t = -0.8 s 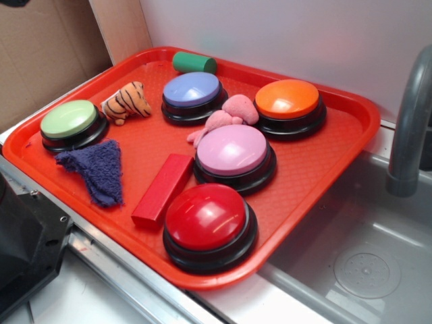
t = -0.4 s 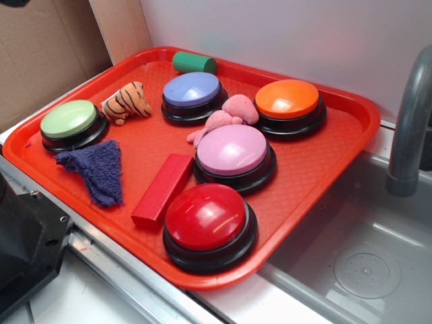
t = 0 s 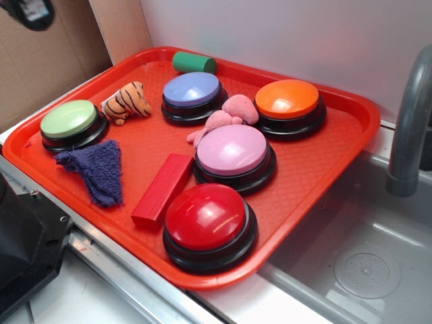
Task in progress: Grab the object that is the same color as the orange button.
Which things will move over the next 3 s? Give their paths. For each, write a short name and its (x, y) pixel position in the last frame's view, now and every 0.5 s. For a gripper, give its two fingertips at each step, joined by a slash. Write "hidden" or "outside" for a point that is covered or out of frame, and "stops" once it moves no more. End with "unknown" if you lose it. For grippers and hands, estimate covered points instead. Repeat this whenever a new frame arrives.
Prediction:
orange striped plush tiger: (126, 103) (126, 103) (126, 103) (126, 103) (125, 102) (114, 90) (101, 70)
robot's right gripper: (23, 9)/(48, 23) (71, 33)/(88, 48) (100, 61)/(118, 84) (115, 86)/(129, 109) (121, 110)/(134, 129) (116, 113)/(130, 126) (95, 87)/(116, 94)

